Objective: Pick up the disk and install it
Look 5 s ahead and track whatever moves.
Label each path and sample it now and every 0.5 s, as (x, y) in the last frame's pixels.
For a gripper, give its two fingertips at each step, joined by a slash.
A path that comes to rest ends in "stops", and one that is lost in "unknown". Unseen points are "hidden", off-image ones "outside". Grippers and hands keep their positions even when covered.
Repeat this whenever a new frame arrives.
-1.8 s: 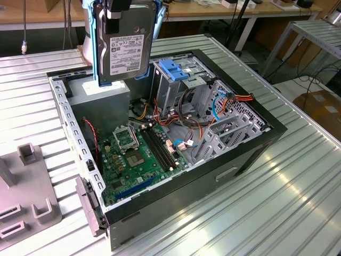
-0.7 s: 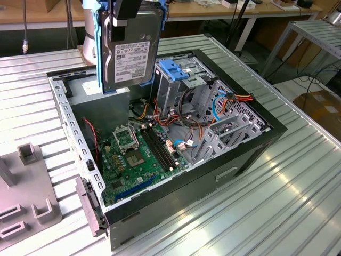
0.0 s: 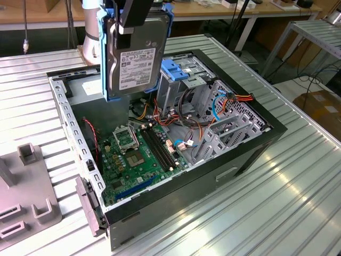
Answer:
hard disk in blue caddy: (135, 57) (140, 62) (145, 64) (153, 64) (162, 63) (172, 61) (181, 60) (188, 59) (194, 61) (199, 66) (205, 71)
gripper: (116, 37)/(123, 47) (121, 43)/(129, 54) (126, 46)/(134, 56) (134, 45)/(142, 56) (144, 44)/(153, 54) (155, 43)/(164, 53) (167, 42)/(175, 51) (174, 41)/(183, 50) (180, 44)/(189, 53) (187, 50)/(197, 60) (194, 56)/(204, 66)

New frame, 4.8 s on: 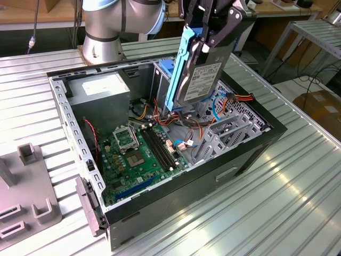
hard disk in blue caddy: (202, 70) (210, 74) (217, 78) (225, 82) (231, 83) (235, 84) (239, 84) (243, 85) (244, 88) (244, 91) (245, 95)
gripper: (191, 53)/(201, 63) (199, 59)/(209, 70) (206, 63)/(217, 73) (217, 65)/(228, 75) (226, 67)/(237, 77) (236, 68)/(247, 77) (237, 68)/(248, 77) (237, 68)/(248, 77) (237, 68)/(248, 77) (240, 69)/(251, 78) (244, 72)/(254, 81)

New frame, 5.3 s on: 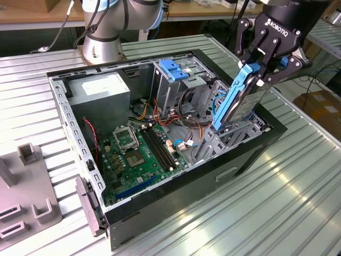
hard disk in blue caddy: (246, 97) (245, 98) (244, 99) (242, 101) (241, 103) (240, 105) (238, 107) (237, 109) (236, 111) (234, 114) (233, 117)
gripper: (241, 81)/(251, 90) (240, 82)/(250, 92) (240, 83)/(249, 93) (238, 85)/(248, 94) (237, 87)/(247, 96) (236, 89)/(246, 98) (235, 91)/(244, 101) (234, 94)/(243, 103) (232, 96)/(241, 106) (231, 100)/(239, 109) (229, 102)/(238, 111)

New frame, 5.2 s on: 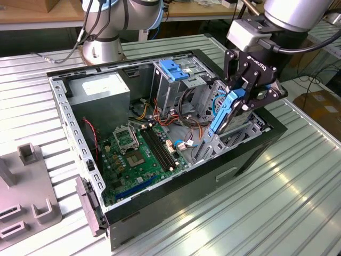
hard disk in blue caddy: (232, 118) (231, 121) (229, 123) (228, 125) (227, 127) (227, 128) (226, 129) (225, 131) (224, 133) (223, 135) (222, 137)
gripper: (229, 103)/(237, 112) (227, 105)/(236, 115) (226, 108)/(234, 117) (225, 111)/(233, 120) (223, 113)/(231, 122) (222, 115)/(230, 124) (222, 115)/(230, 124) (222, 114)/(230, 124) (221, 112)/(232, 126) (223, 116)/(229, 123) (226, 119)/(226, 119)

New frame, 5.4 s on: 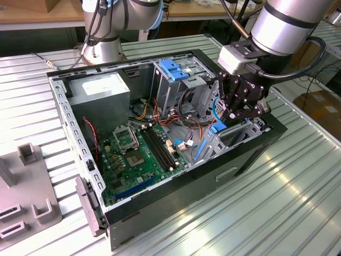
gripper: (226, 119)/(226, 119) (226, 119)/(226, 119) (226, 119)/(226, 119) (227, 119)/(227, 119) (229, 118)/(229, 118) (230, 118)/(230, 118) (231, 118)/(231, 118) (233, 117)/(233, 117) (236, 116)/(236, 116) stops

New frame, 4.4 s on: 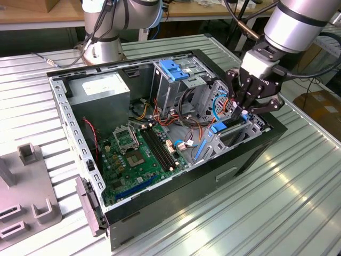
gripper: (236, 116)/(236, 116) (237, 114)/(237, 115) (239, 112)/(239, 112) (240, 109)/(240, 109) (241, 108)/(241, 108) (244, 107)/(244, 107) (251, 105)/(251, 105) (257, 102)/(257, 102) (258, 99)/(258, 99) (260, 97)/(260, 97) (261, 96)/(262, 96)

